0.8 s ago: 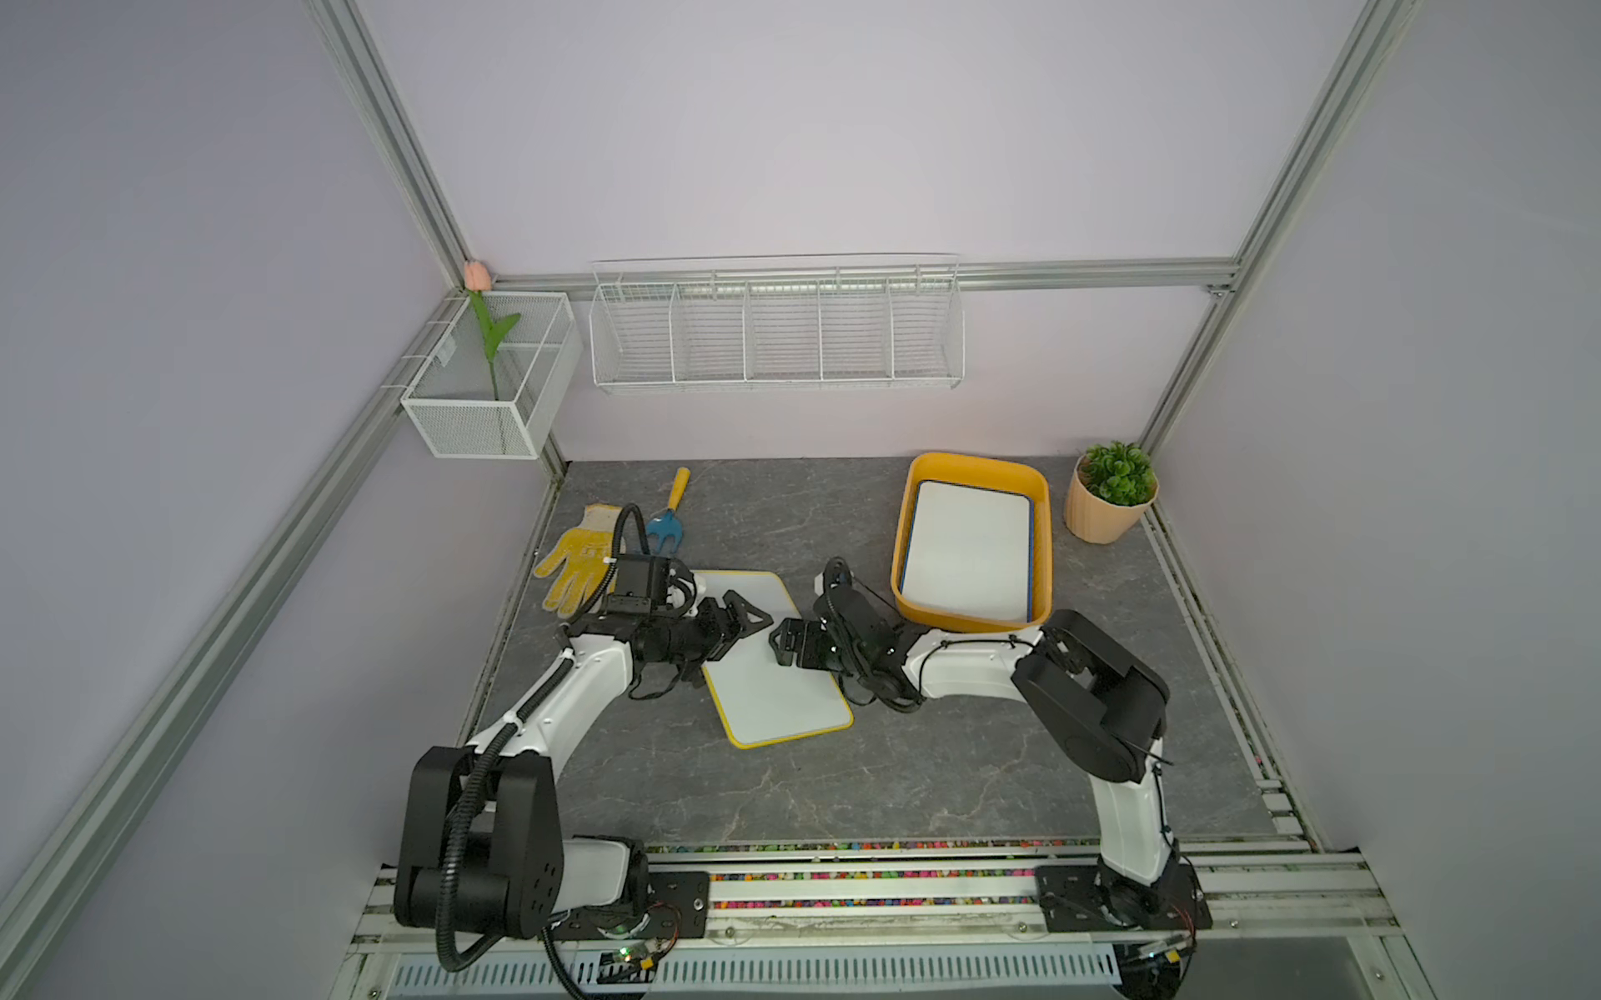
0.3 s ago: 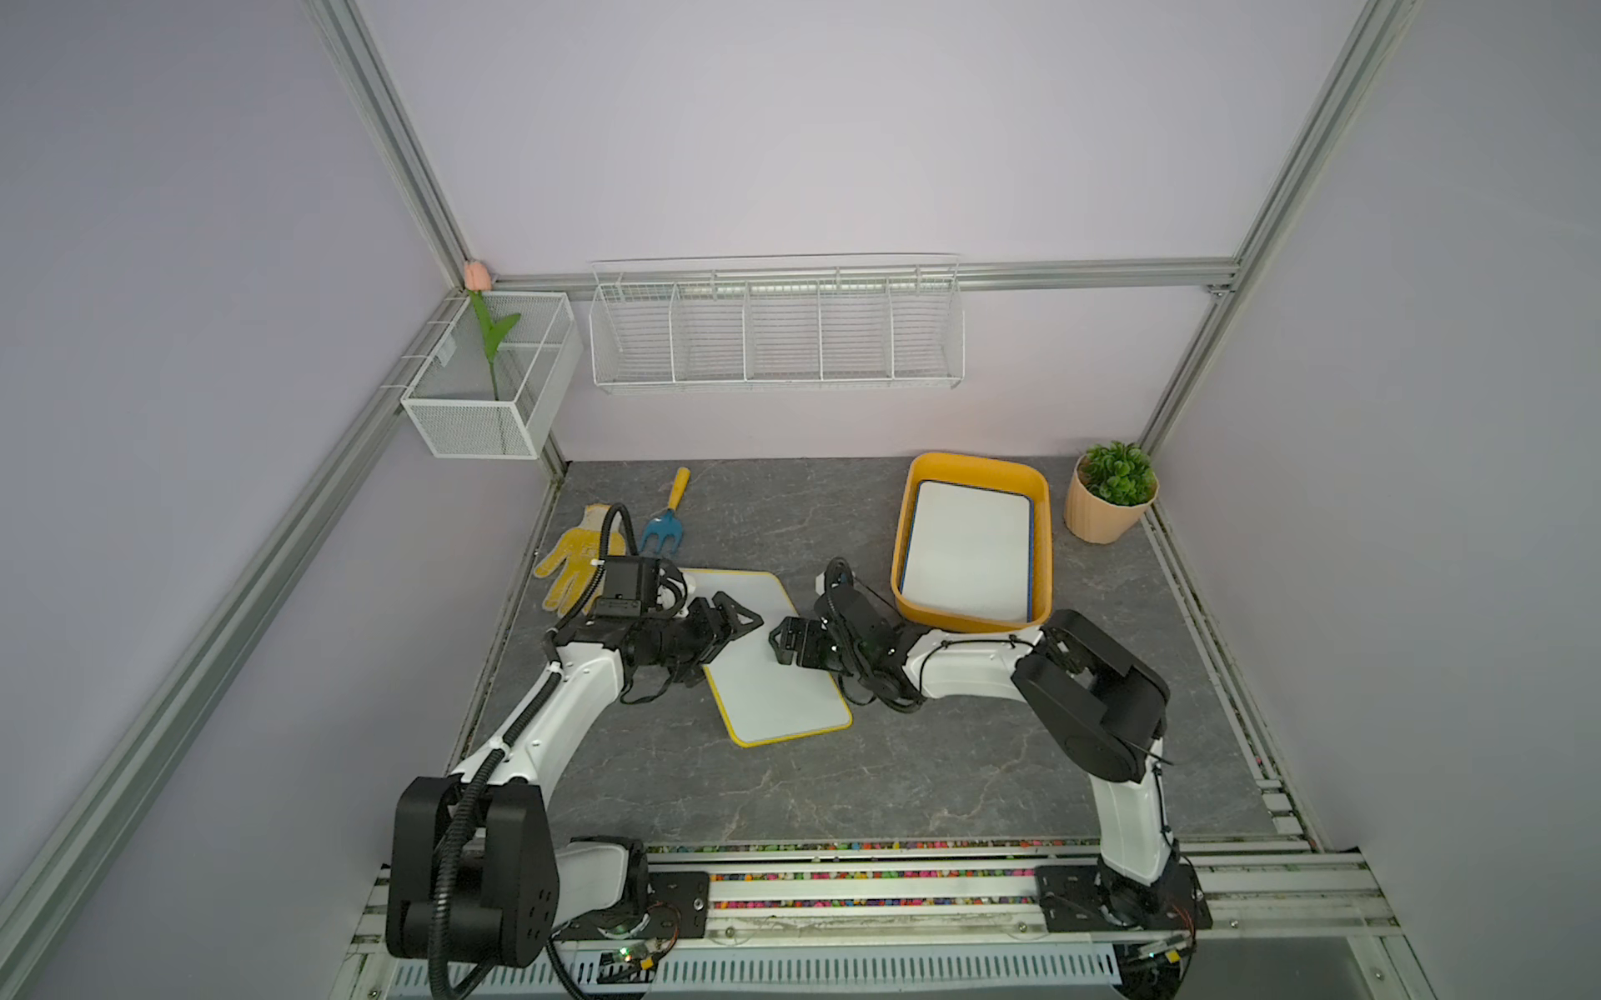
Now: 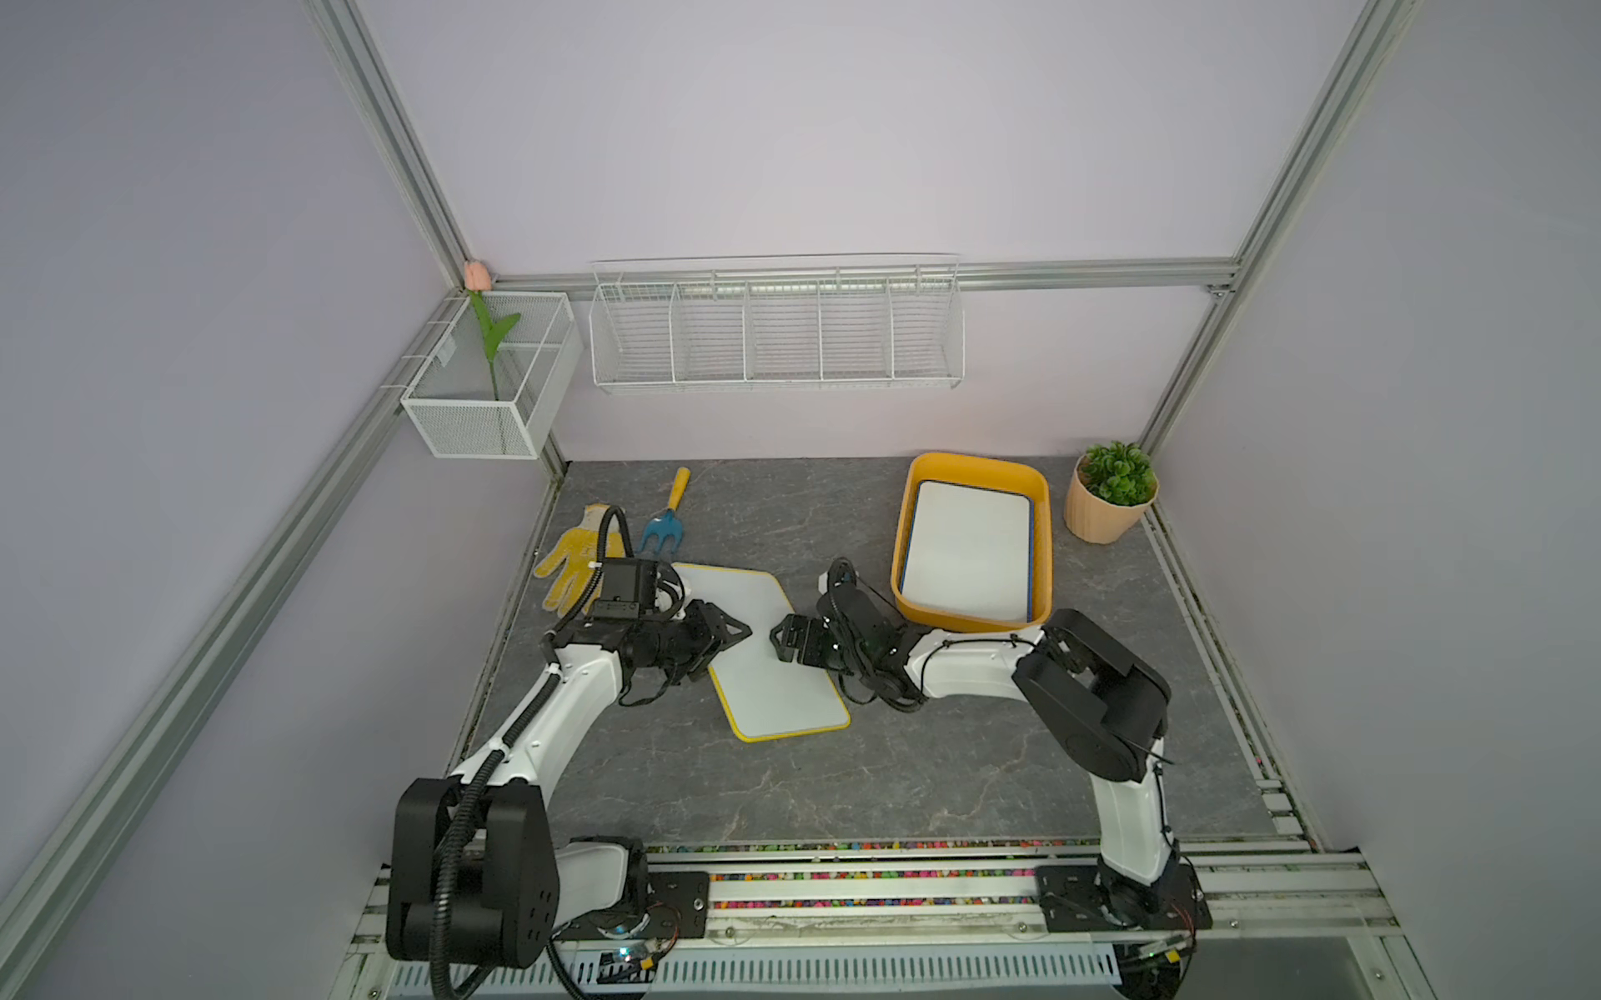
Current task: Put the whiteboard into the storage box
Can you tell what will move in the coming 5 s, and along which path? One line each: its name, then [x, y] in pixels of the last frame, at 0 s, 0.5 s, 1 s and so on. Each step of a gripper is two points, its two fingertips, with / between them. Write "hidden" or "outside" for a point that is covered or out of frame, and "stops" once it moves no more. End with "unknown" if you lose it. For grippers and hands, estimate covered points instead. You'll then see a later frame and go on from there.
yellow-framed whiteboard: [758, 645] [758, 640] [760, 597] [772, 591] [777, 580] [778, 575] [778, 572] [819, 584] [864, 600] [907, 579] [932, 589]
yellow storage box: [973, 545] [973, 545] [973, 545] [973, 545] [973, 545] [956, 573] [936, 607] stops
robot's left gripper: [732, 650]/[748, 631] [737, 638]/[739, 636] [736, 597]/[738, 596] [744, 594]/[746, 593] [745, 583]/[747, 582] [743, 573]/[745, 573] [745, 574]/[747, 573] [764, 574]/[766, 573] [836, 600]/[838, 599] [881, 575]/[883, 574] [907, 583]/[909, 581]
robot's right gripper: [773, 636]/[818, 645] [796, 651]/[843, 657] [851, 629]/[906, 624] [881, 582]/[935, 584] [859, 591]/[909, 583] [844, 639]/[892, 620] [837, 699]/[885, 673] [948, 584]/[1007, 583] [1035, 553]/[1096, 566] [1033, 568]/[1093, 578] [1031, 577]/[1090, 587]

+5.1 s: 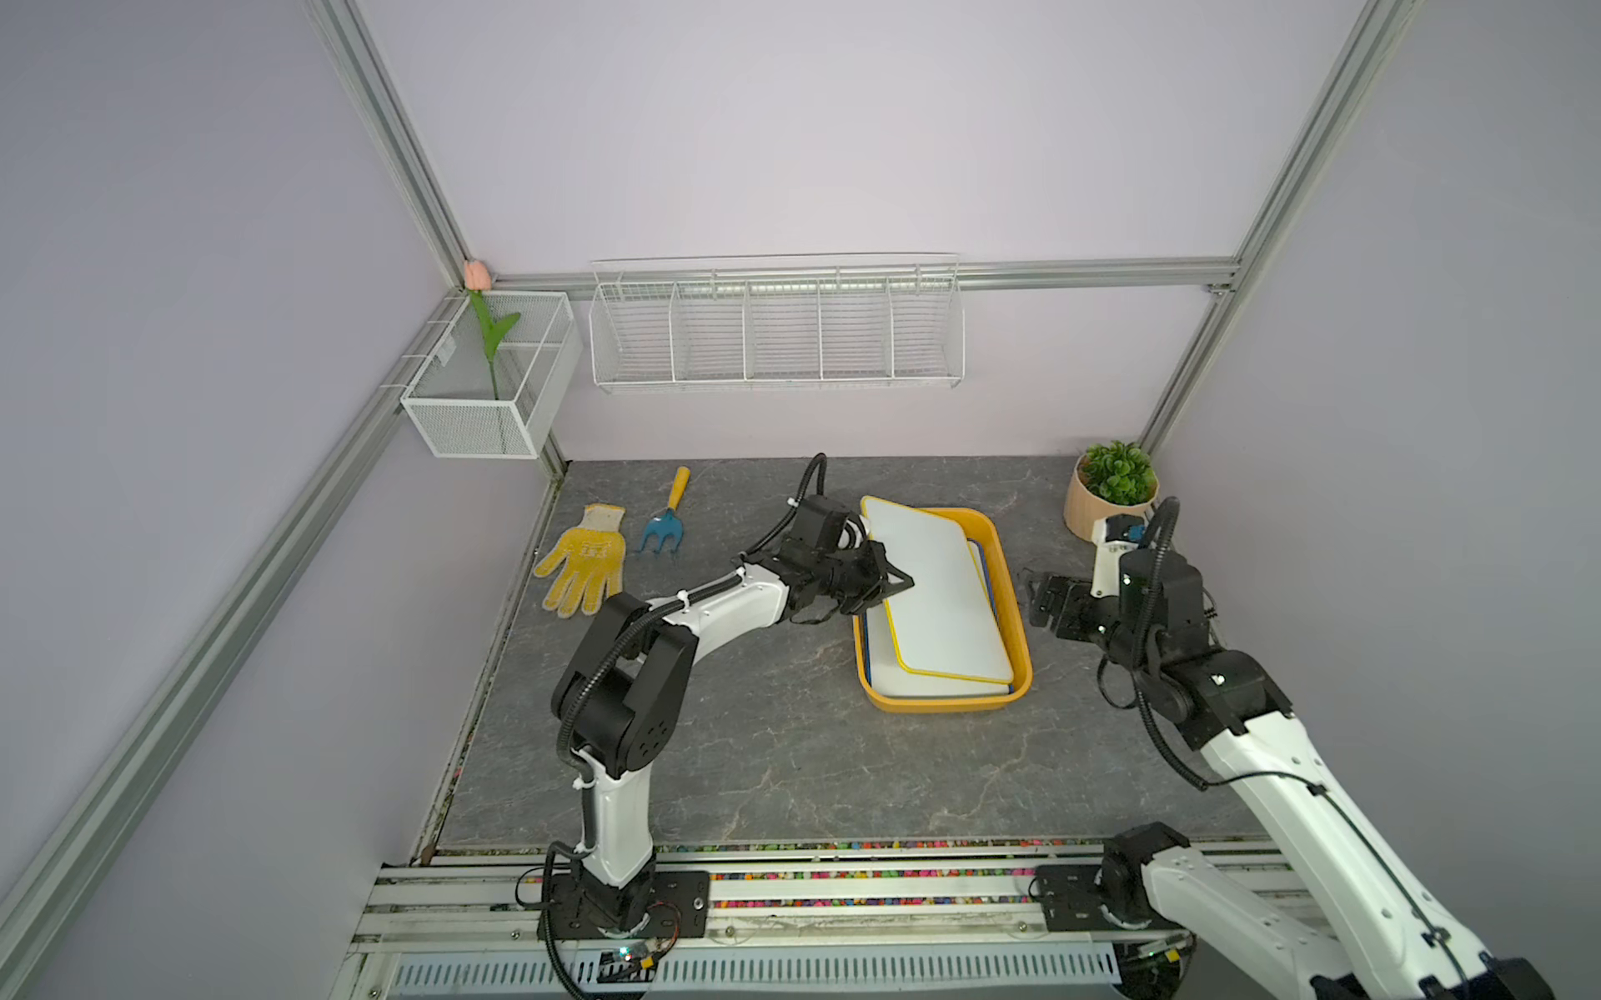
robot's left gripper: [911, 585]/[913, 583] [921, 587]/[923, 585] [901, 587]/[927, 574] [861, 593]/[914, 576] [806, 566]/[867, 564] [694, 564]/[765, 567] [585, 620]/[652, 598] [567, 614]/[631, 589] [588, 613]/[649, 594] stops
robot's right gripper: [1030, 579]/[1089, 588] [1029, 590]/[1087, 599] [1027, 597]/[1084, 606] [1028, 599]/[1085, 609] [1039, 602]/[1098, 614] [1059, 592]/[1121, 604] [1078, 607]/[1139, 621] [1081, 594]/[1141, 608] [1062, 594]/[1118, 601] stops

